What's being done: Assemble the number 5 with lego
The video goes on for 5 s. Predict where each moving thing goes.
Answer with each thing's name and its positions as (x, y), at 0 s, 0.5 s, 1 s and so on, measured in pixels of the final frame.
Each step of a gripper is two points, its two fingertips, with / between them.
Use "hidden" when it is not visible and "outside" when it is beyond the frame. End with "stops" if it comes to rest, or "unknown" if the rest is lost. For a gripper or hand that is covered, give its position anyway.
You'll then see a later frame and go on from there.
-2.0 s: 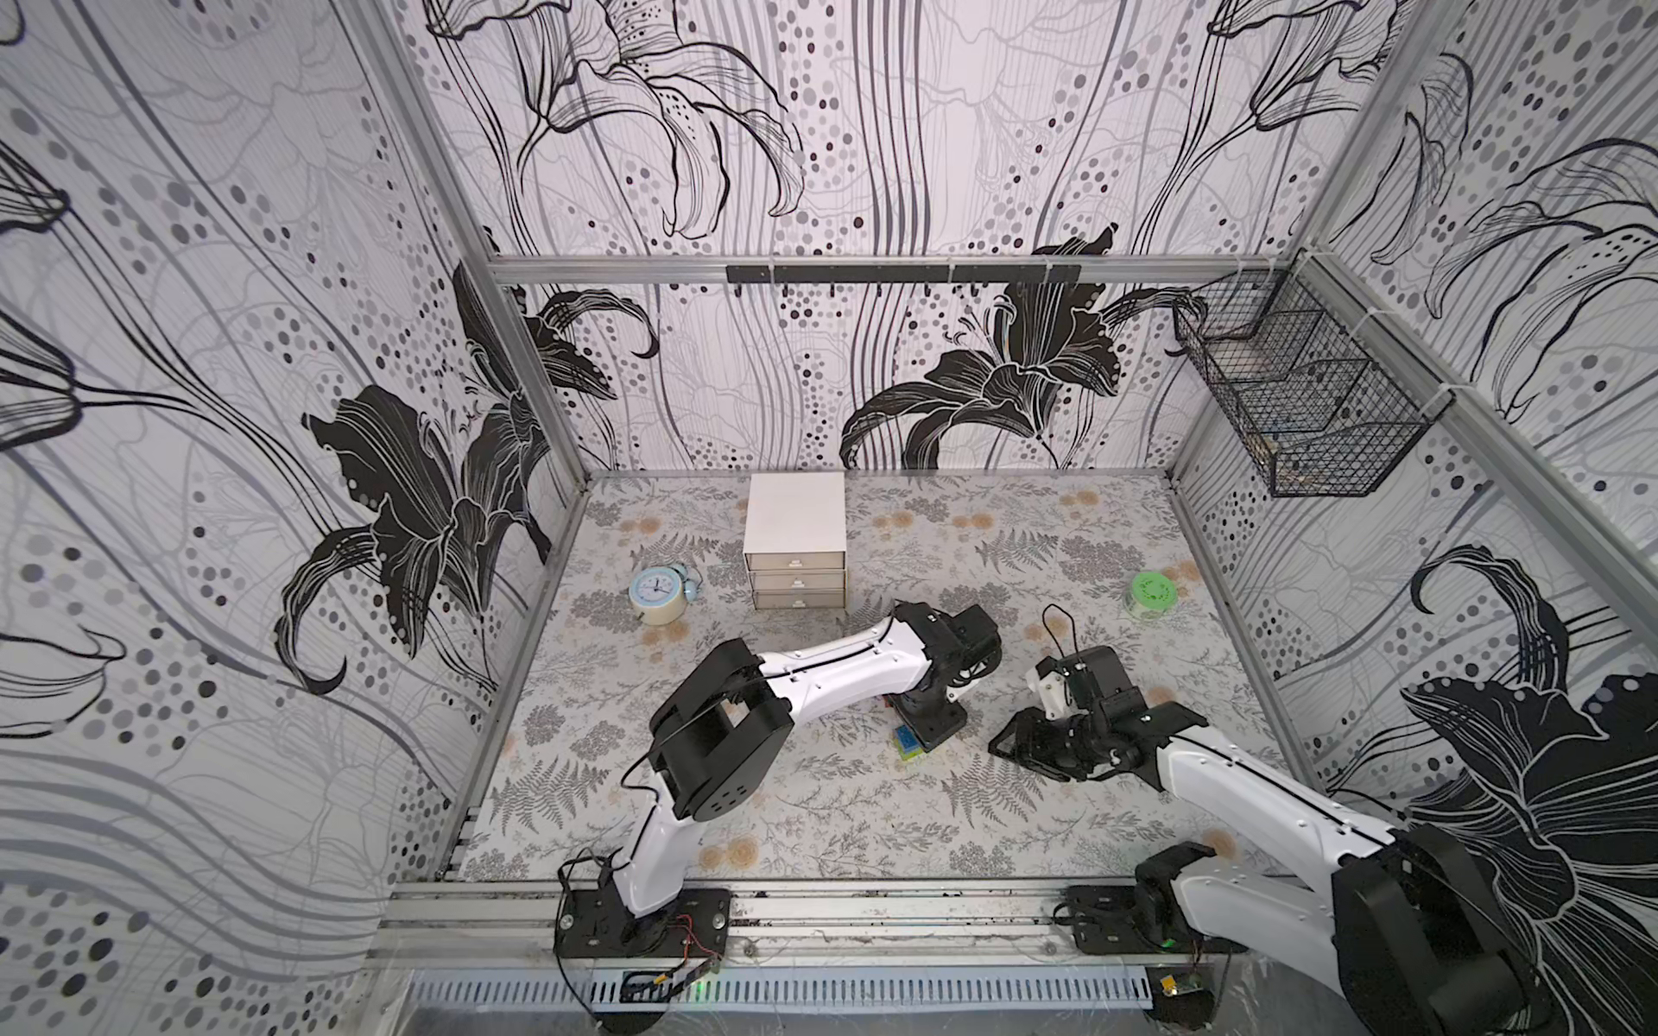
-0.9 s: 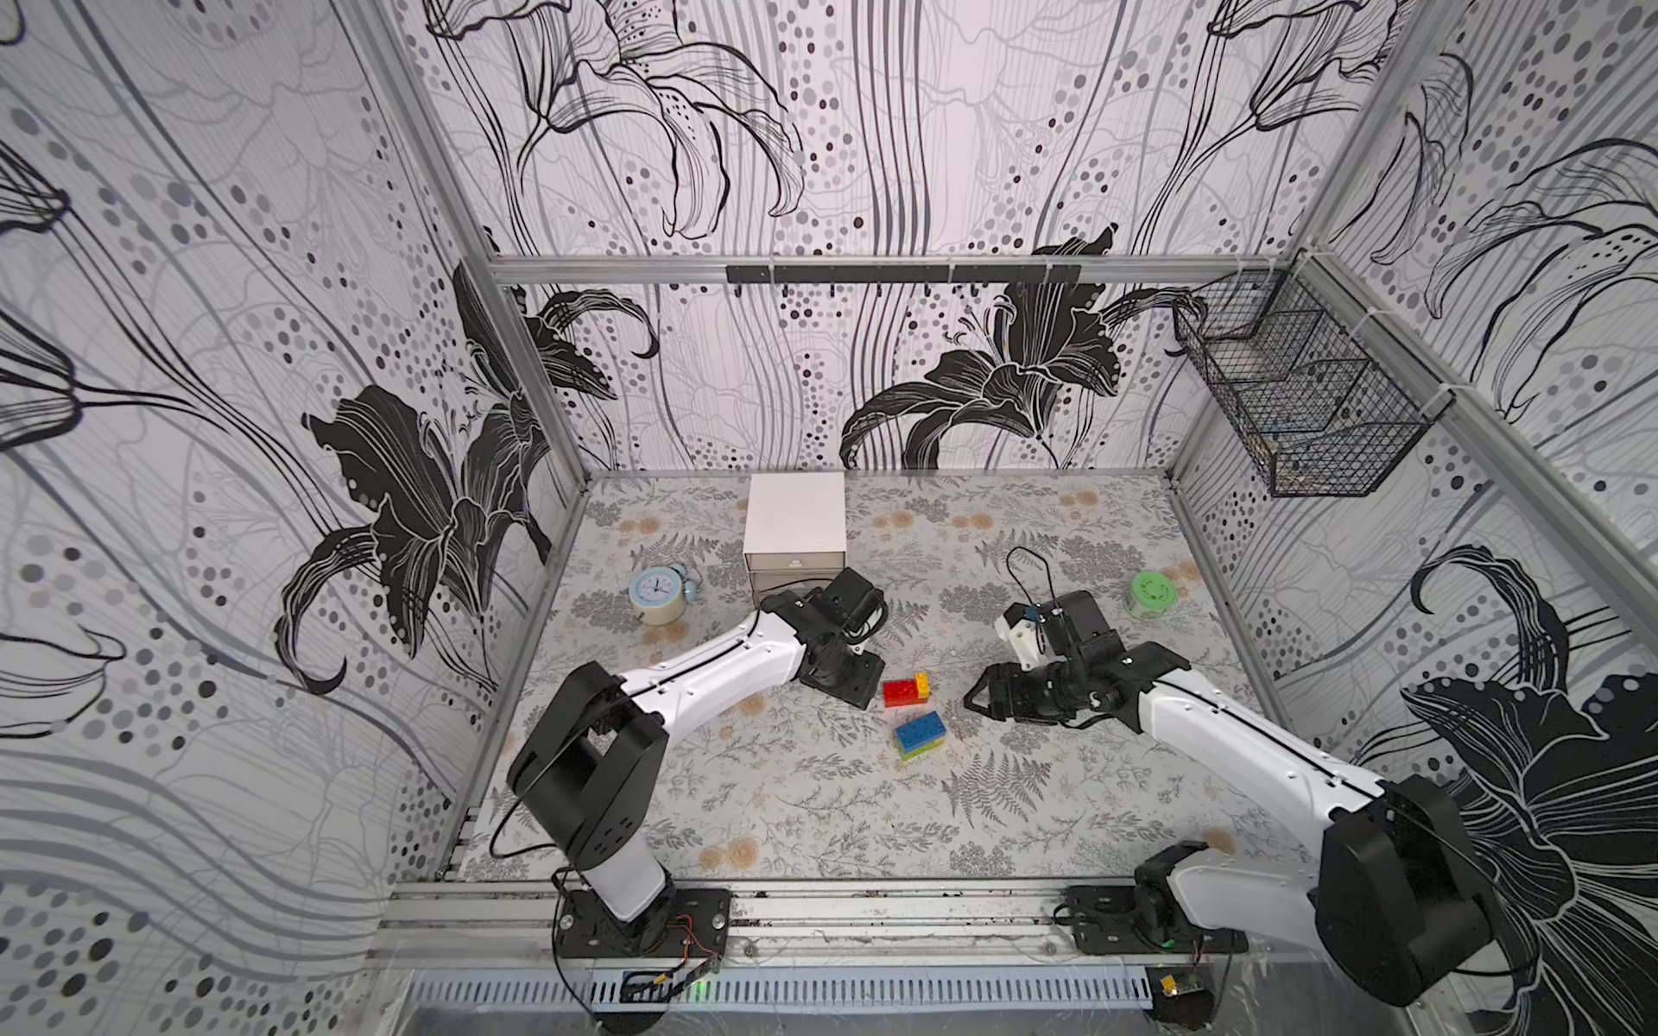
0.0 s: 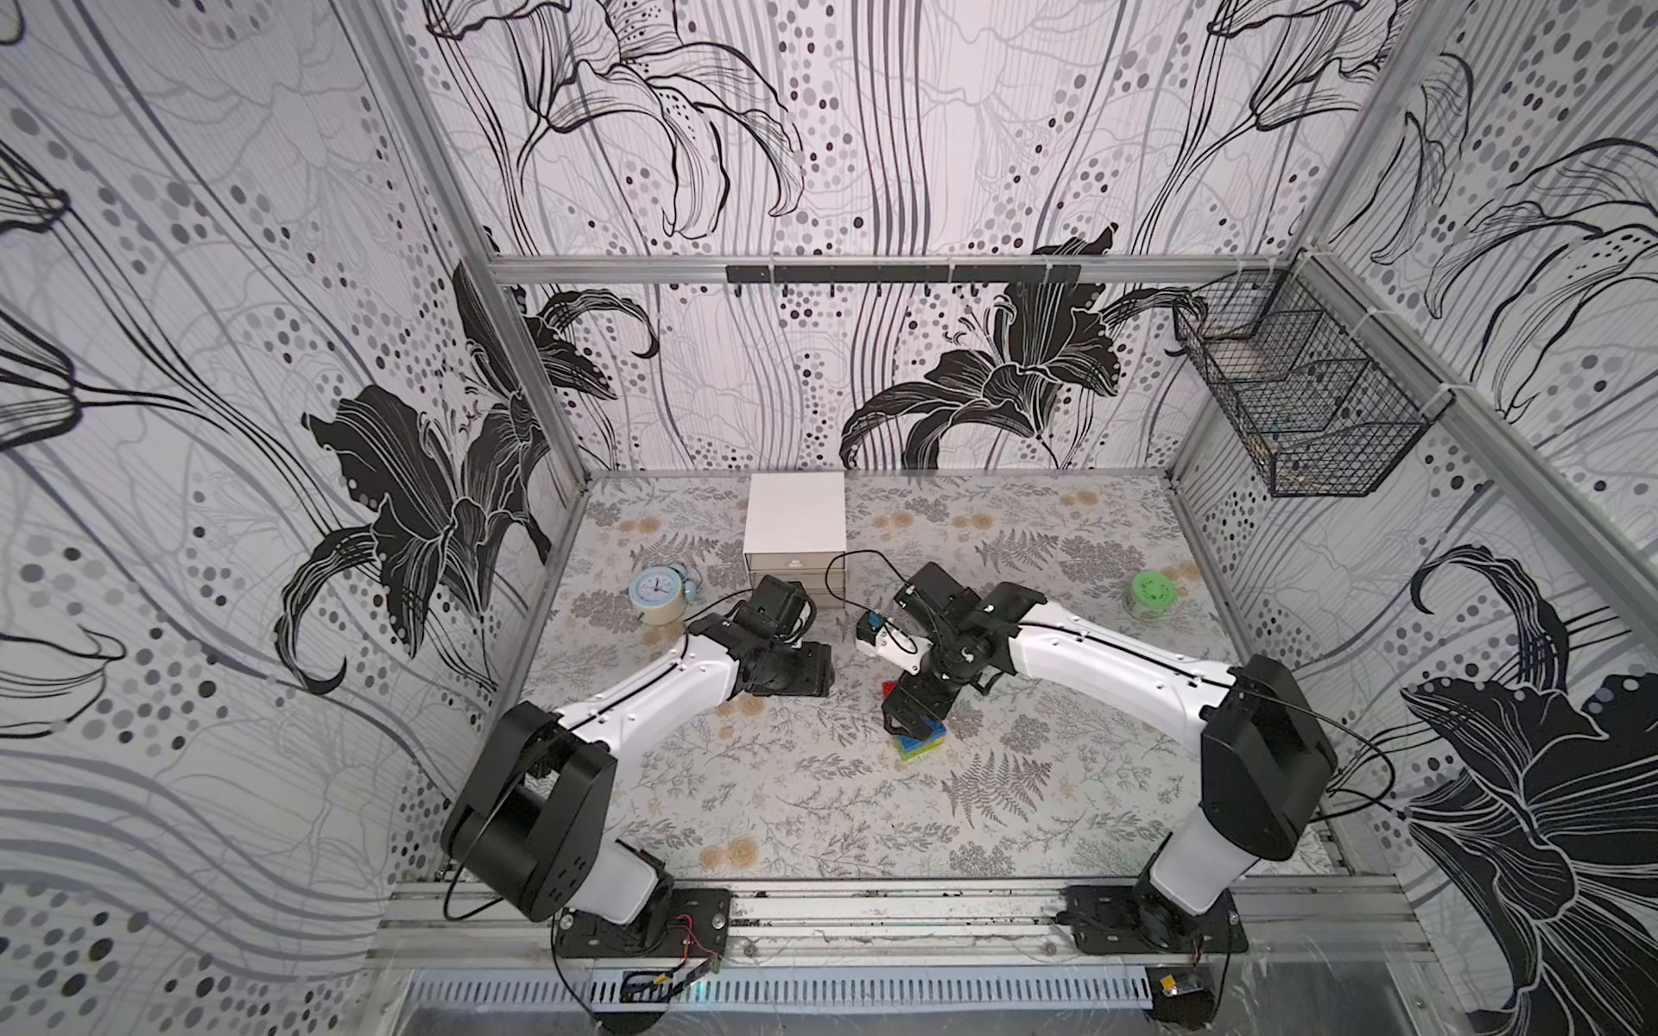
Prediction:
blue, green and yellow lego piece: (920, 738) (920, 738) hidden hidden hidden (923, 749) (924, 751) (920, 751) (941, 749) (966, 747) (985, 744)
robot's left gripper: (791, 678)/(832, 678) (789, 679)/(831, 678) (791, 678)/(832, 677) (791, 682)/(832, 680) (790, 686)/(830, 685) (790, 687)/(830, 685) (790, 687)/(830, 686) (790, 687)/(830, 686) (808, 675)/(845, 674) (854, 657)/(887, 659) (856, 673)/(886, 676)
robot's right gripper: (890, 729)/(920, 680) (892, 746)/(916, 701) (901, 766)/(925, 722) (904, 775)/(928, 735) (899, 765)/(919, 732) (902, 755)/(914, 737) (901, 755)/(914, 738) (899, 755)/(912, 738) (914, 744)/(930, 730) (951, 738)/(968, 726) (956, 732)/(974, 722)

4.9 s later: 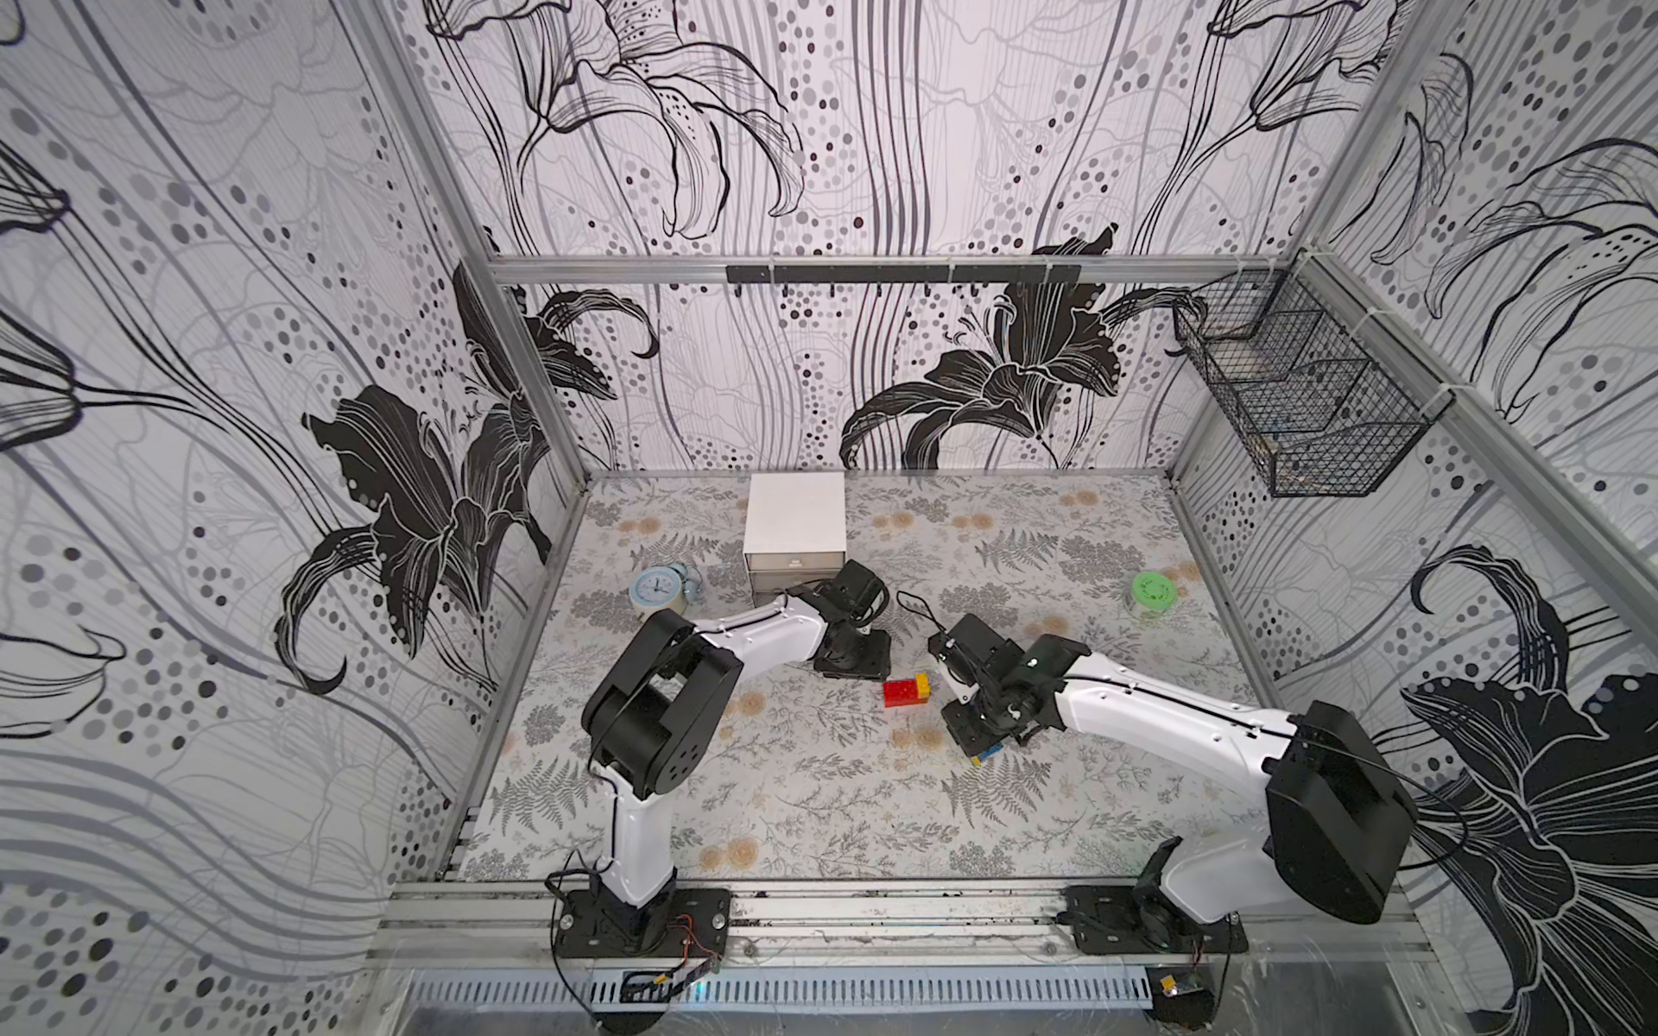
blue, green and yellow lego piece: (985, 746) (985, 738) (974, 725) (981, 712) (972, 687) (954, 677) stops
red and yellow lego piece: (907, 692) (912, 699) (930, 704) hidden (938, 694) stops
robot's left gripper: (855, 667)/(886, 670) (865, 697)/(895, 702) (896, 724)/(926, 733) (918, 705)/(947, 712) (894, 711)/(925, 720) (835, 691)/(868, 694) (824, 703)/(856, 705) stops
robot's right gripper: (956, 735)/(974, 724) (955, 726)/(973, 717) (951, 712)/(970, 705) (959, 698)/(979, 693) (953, 673)/(972, 667) (931, 675)/(947, 664) stops

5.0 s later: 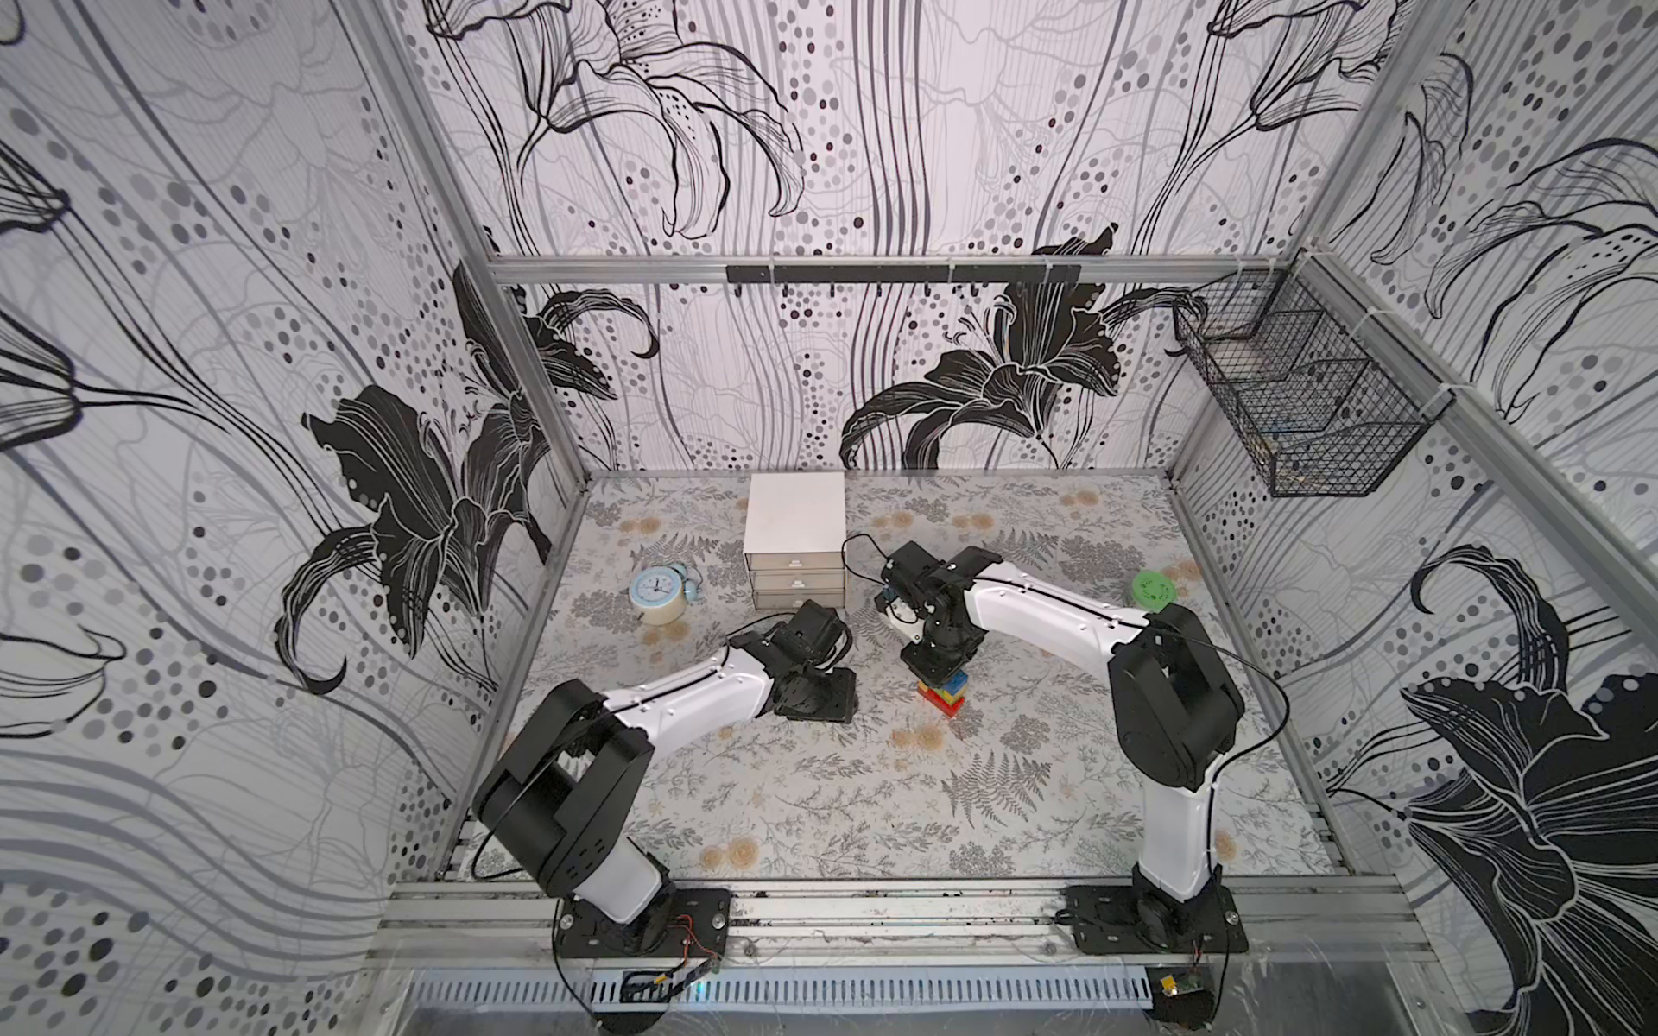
robot's right gripper: (929, 681)/(943, 667) (932, 684)/(945, 669) (937, 689)/(950, 673) (937, 689)/(950, 674) (936, 689)/(949, 674) (936, 689)/(948, 674) (930, 690)/(951, 667) (945, 673)/(972, 651) (976, 673)/(1008, 660) (982, 692)/(1012, 685) (976, 701)/(1004, 696)

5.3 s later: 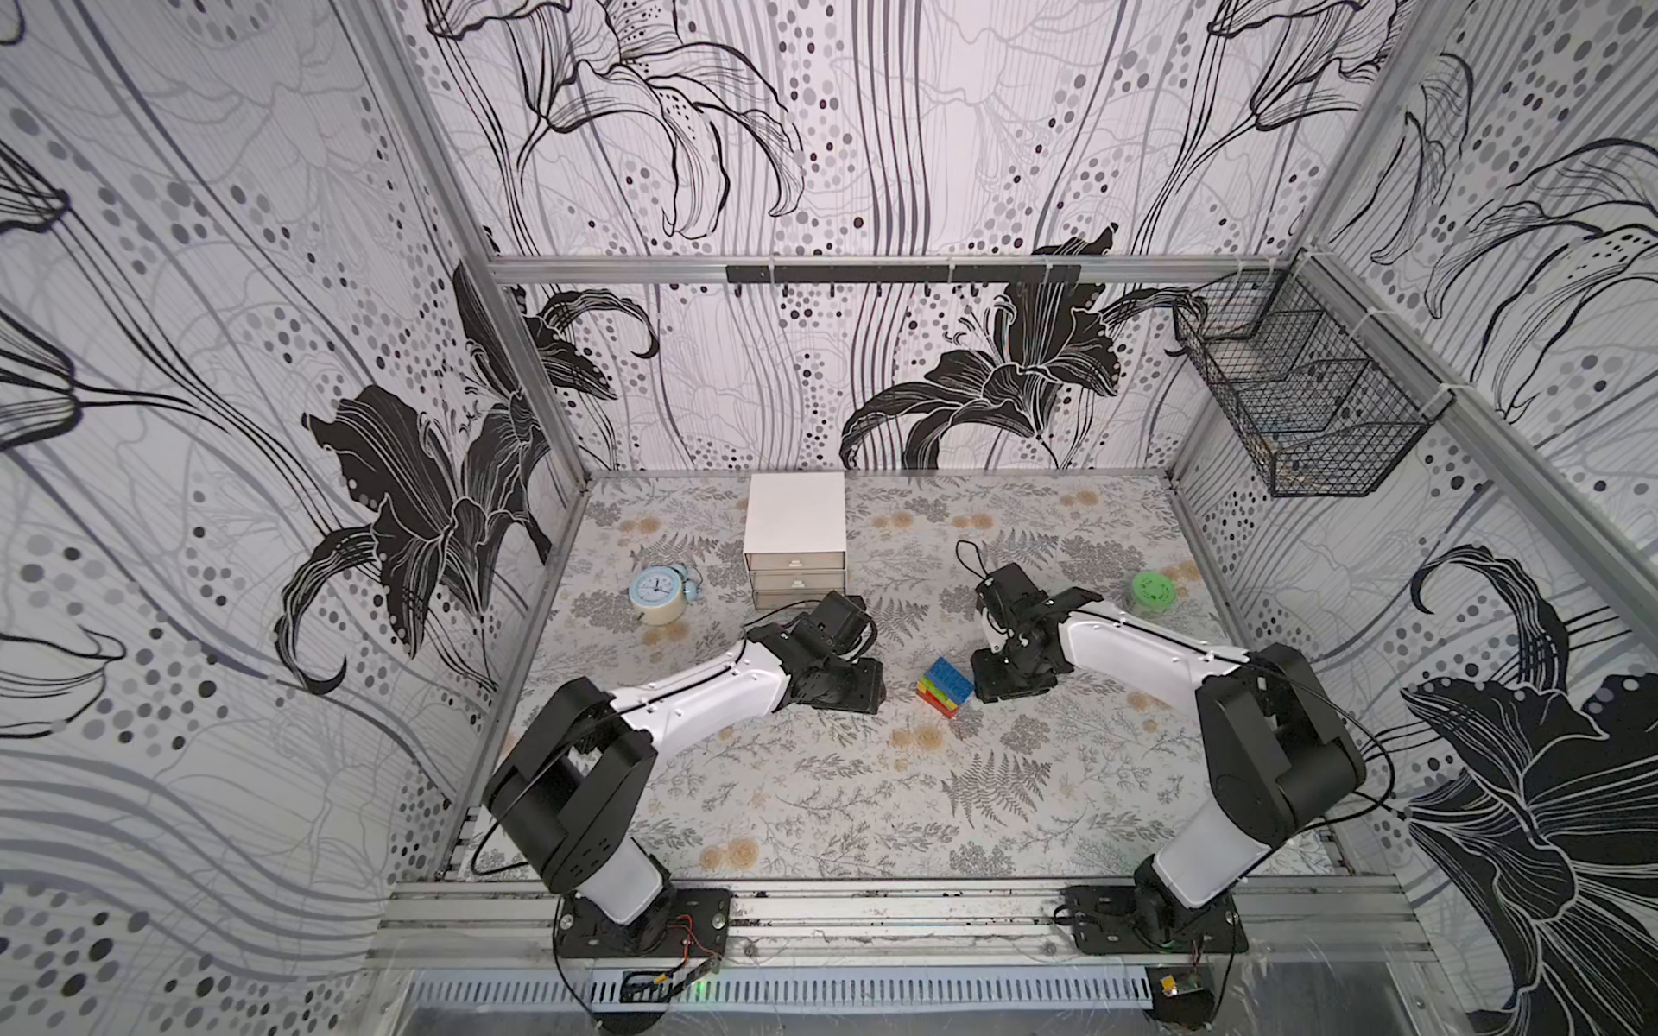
robot's right gripper: (977, 693)/(1007, 689) (980, 675)/(1015, 670) (947, 697)/(983, 682) (920, 681)/(952, 662) (918, 678)/(943, 663) (921, 680)/(941, 668) (920, 677)/(936, 666) (919, 678)/(935, 667) (919, 678)/(934, 667) (908, 668)/(936, 649) (960, 661)/(990, 650)

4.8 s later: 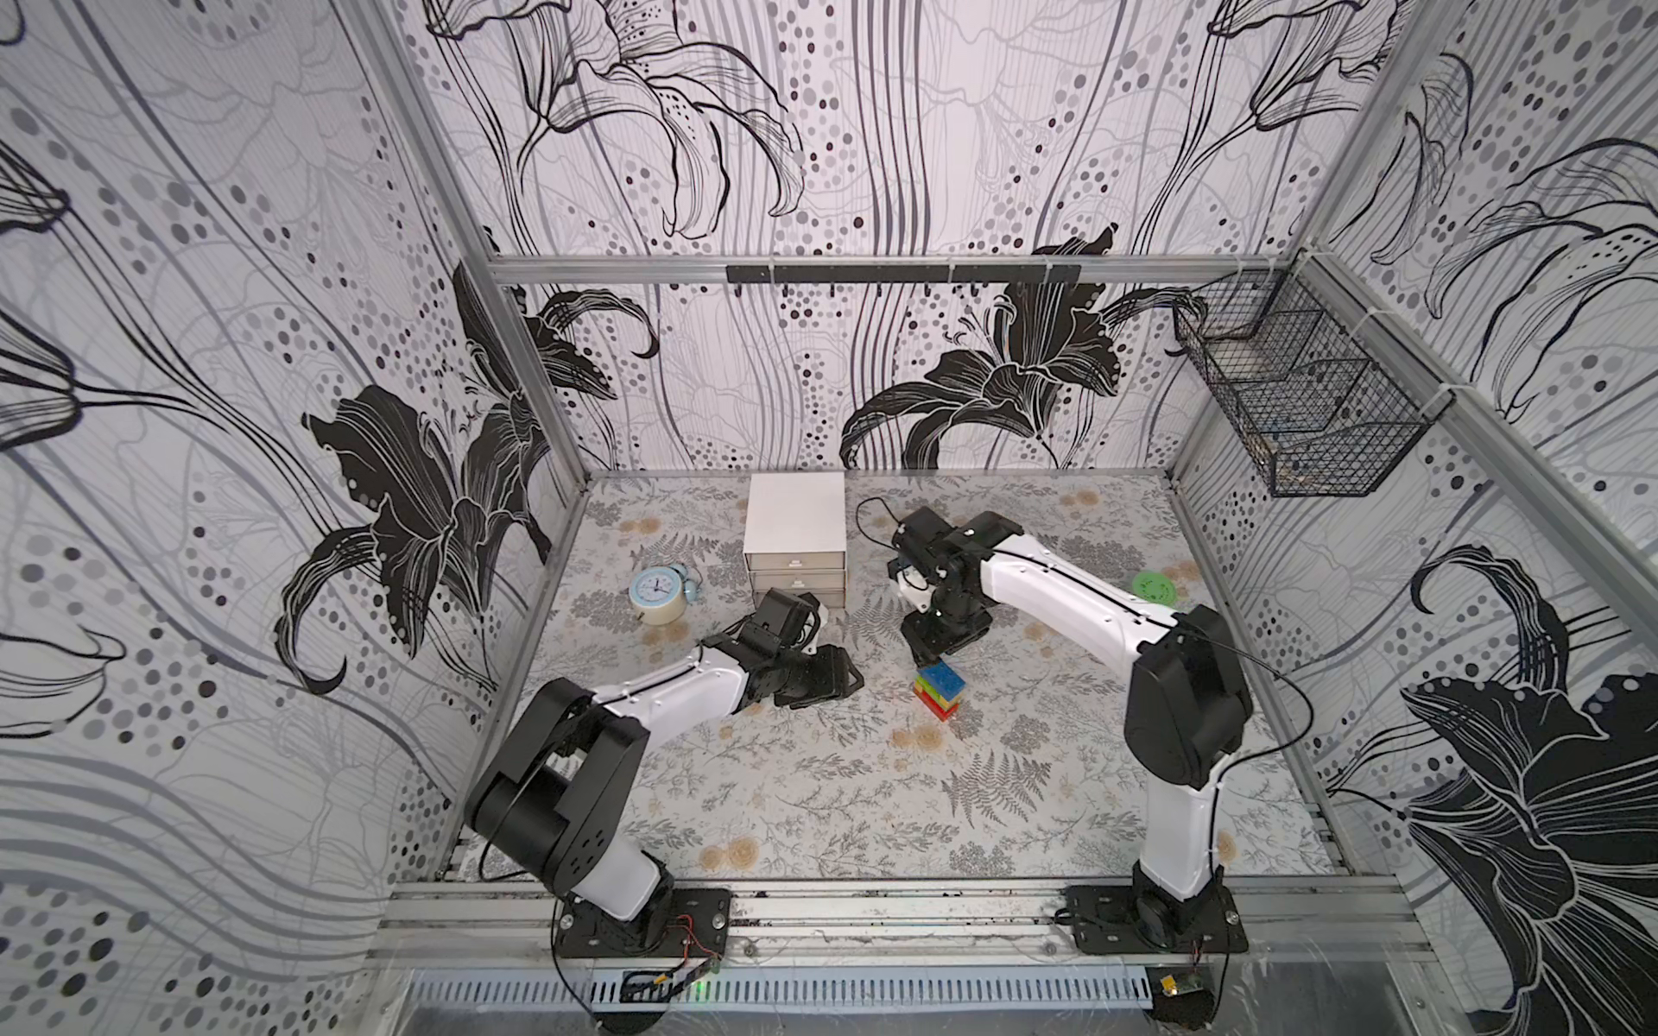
robot's right gripper: (920, 662)/(949, 645) (975, 694)/(1002, 687) (966, 691)/(991, 685) (946, 706)/(970, 700) (931, 708)/(956, 704) (940, 673)/(975, 667) (902, 670)/(939, 660) (891, 677)/(924, 669) stops

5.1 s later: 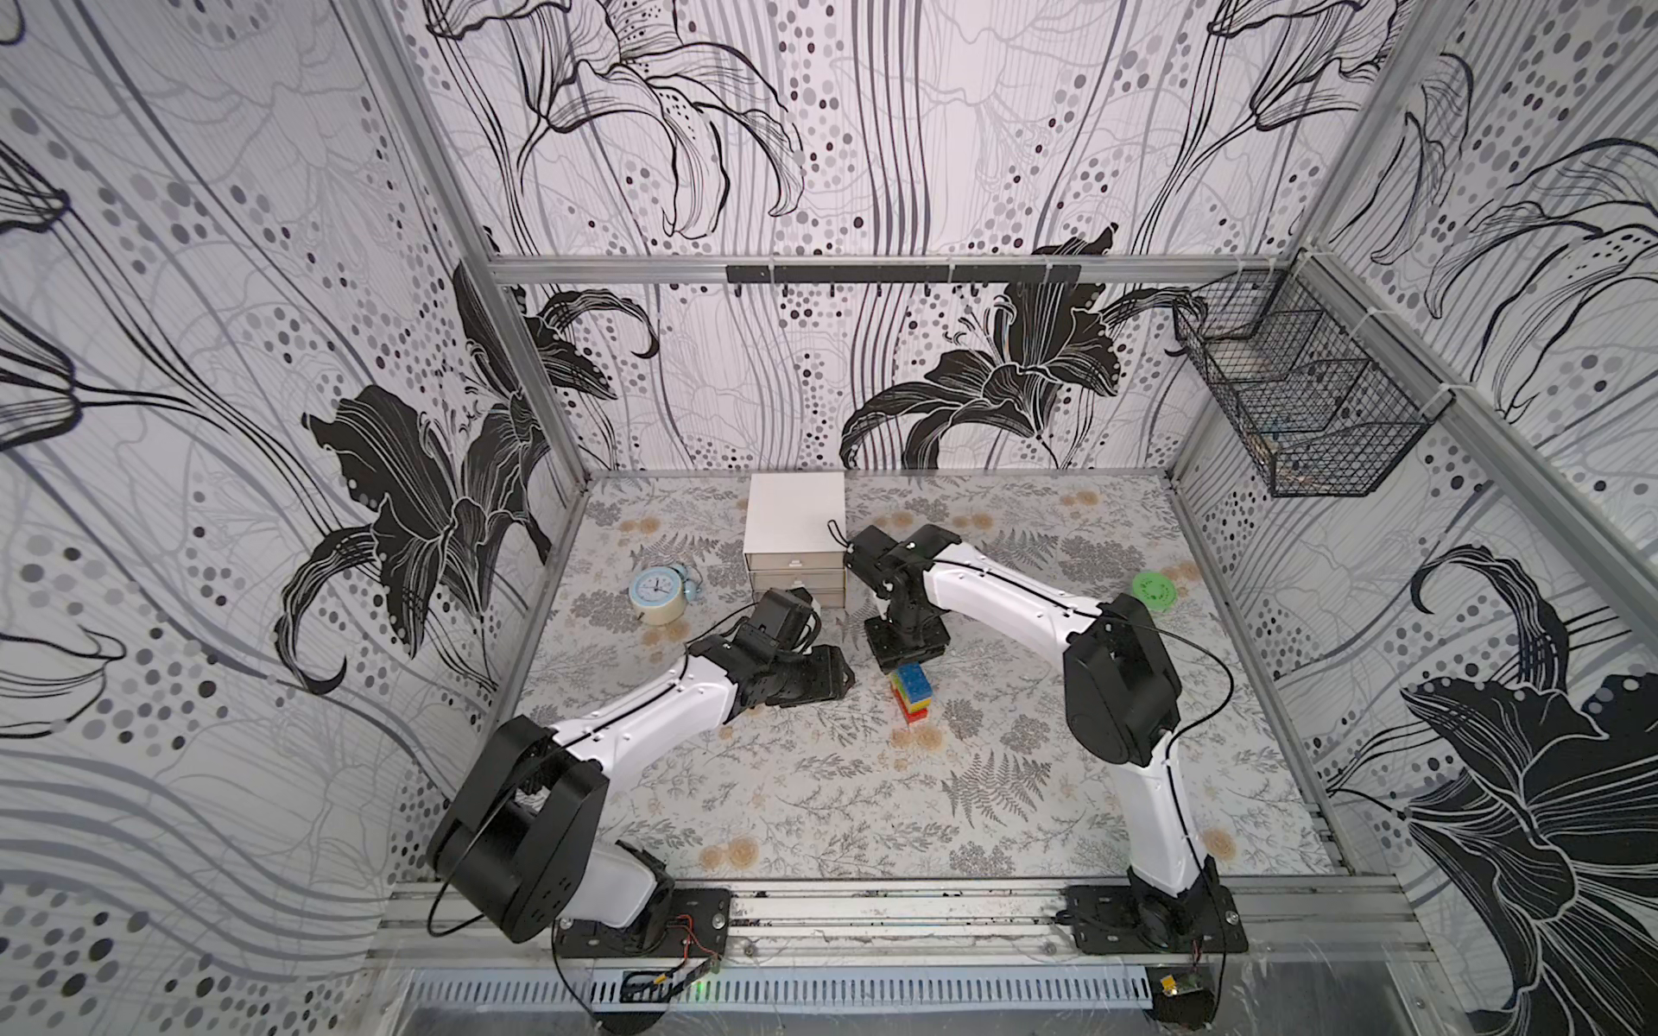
red and yellow lego piece: (907, 702) (907, 702) (907, 702) (911, 706) (912, 707) (924, 690) (954, 677) (958, 696) (954, 703) (949, 704) (941, 712)
robot's left gripper: (819, 684)/(852, 679) (832, 665)/(876, 659) (880, 672)/(932, 666) (889, 690)/(936, 684) (893, 690)/(921, 687) (894, 682)/(918, 680) (924, 670)/(943, 666) (920, 684)/(937, 677) (900, 690)/(922, 678) (869, 685)/(894, 671) (851, 685)/(879, 672)
robot's right gripper: (887, 669)/(916, 661) (913, 639)/(951, 634) (1000, 648)/(1039, 654) (1007, 669)/(1046, 675) (1011, 676)/(1050, 682) (1015, 674)/(1054, 680) (1021, 671)/(1061, 677) (1003, 661)/(1041, 667) (986, 648)/(1022, 654) (957, 656)/(990, 661) (927, 693)/(959, 694)

